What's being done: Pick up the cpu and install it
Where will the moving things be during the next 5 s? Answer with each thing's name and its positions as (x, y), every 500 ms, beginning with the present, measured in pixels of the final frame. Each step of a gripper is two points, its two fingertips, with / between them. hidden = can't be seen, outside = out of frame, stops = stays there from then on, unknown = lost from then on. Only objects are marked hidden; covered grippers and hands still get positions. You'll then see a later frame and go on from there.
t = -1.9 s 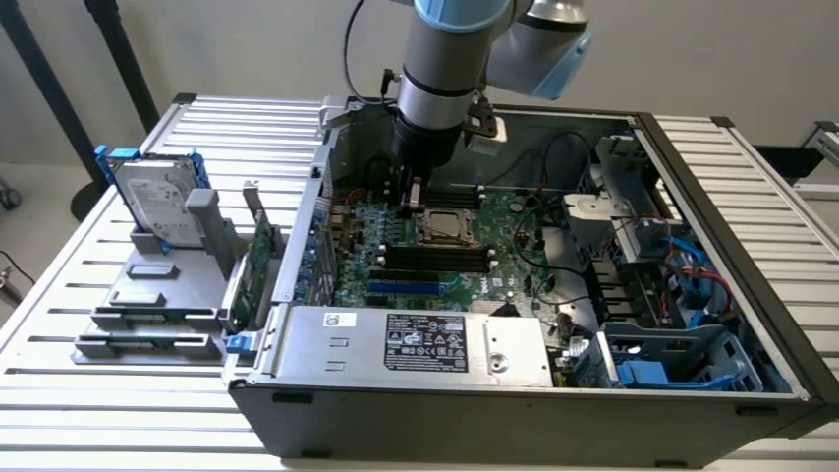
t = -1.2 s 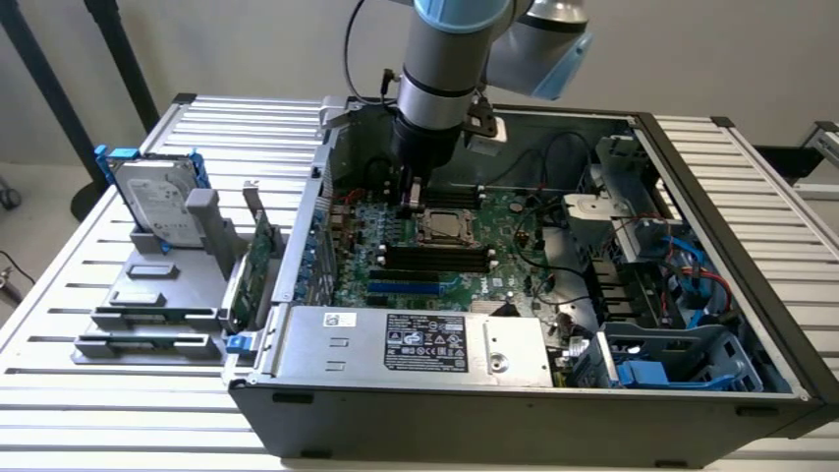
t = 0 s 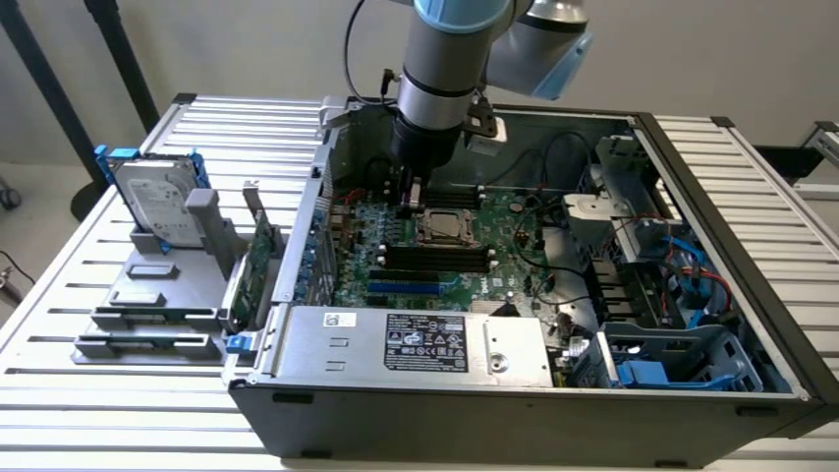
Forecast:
gripper: (404, 219)/(404, 218) (403, 219)/(403, 218) (401, 218)/(401, 217) (400, 217)/(400, 217) (401, 217)/(401, 216) (398, 216)/(398, 215) (395, 214)/(395, 214) (394, 212)/(394, 211) (393, 207)/(394, 207) (395, 201)/(395, 201) (396, 196)/(396, 196)

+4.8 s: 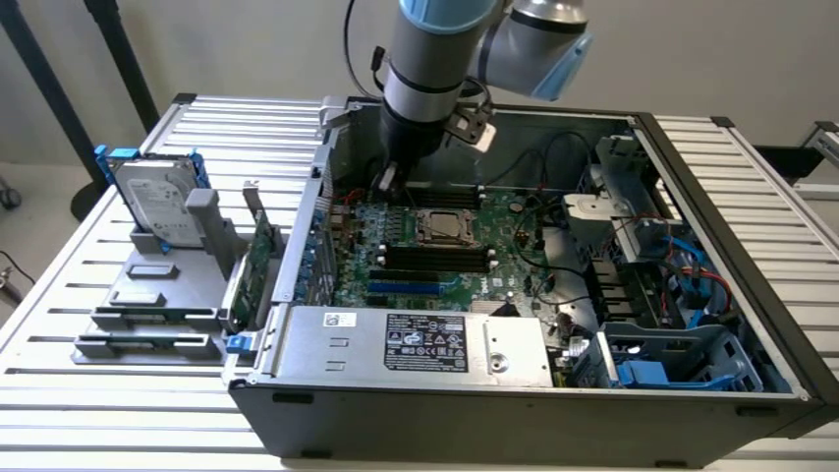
metal CPU socket lever: (410, 197) (410, 197) (410, 197) (410, 197) (410, 197) (410, 197) (410, 196) (411, 195) (413, 195) (416, 194) (430, 195)
gripper: (395, 198)/(395, 197) (395, 195)/(395, 195) (388, 194)/(388, 194) (383, 189)/(384, 188) (386, 185)/(386, 185) (388, 183)/(388, 183) (390, 181)/(391, 181) (393, 179)/(393, 179) (396, 178)/(396, 178) (404, 178)/(404, 177) (415, 178)/(415, 178)

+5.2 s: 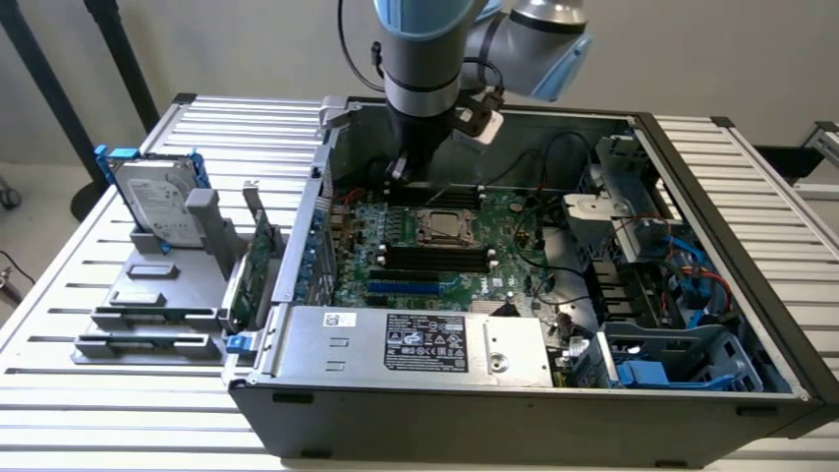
gripper: (420, 178)/(420, 178) (427, 181)/(427, 181) (426, 187)/(427, 186) (427, 195)/(427, 195) (425, 199)/(426, 198) (424, 199)/(425, 199) (424, 203)/(424, 203) (424, 204)/(424, 203) (425, 204)/(425, 204) (431, 205)/(431, 205) (434, 206)/(434, 205)

